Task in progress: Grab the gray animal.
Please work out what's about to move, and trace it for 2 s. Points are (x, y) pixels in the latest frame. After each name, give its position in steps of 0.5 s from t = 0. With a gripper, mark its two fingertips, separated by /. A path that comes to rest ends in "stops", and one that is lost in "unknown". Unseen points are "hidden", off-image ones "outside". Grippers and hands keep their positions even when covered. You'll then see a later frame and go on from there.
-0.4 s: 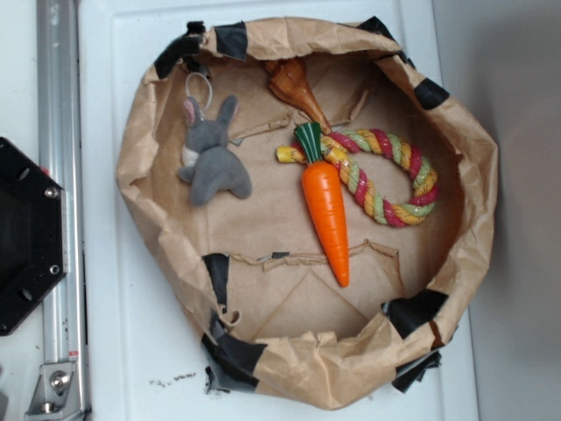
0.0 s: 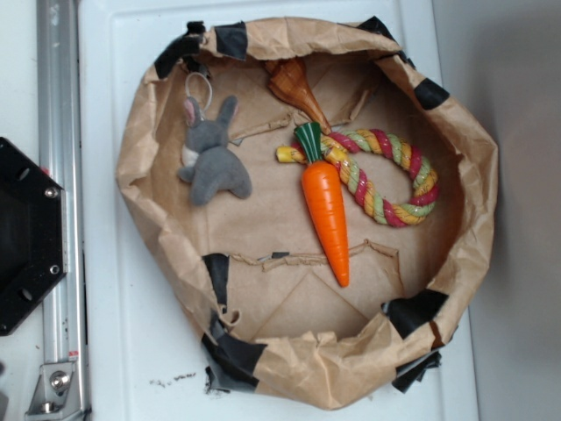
robot's right gripper: outside (203, 144)/(248, 257) (232, 146)/(246, 232) (227, 120)/(216, 199) (246, 130)/(238, 192)

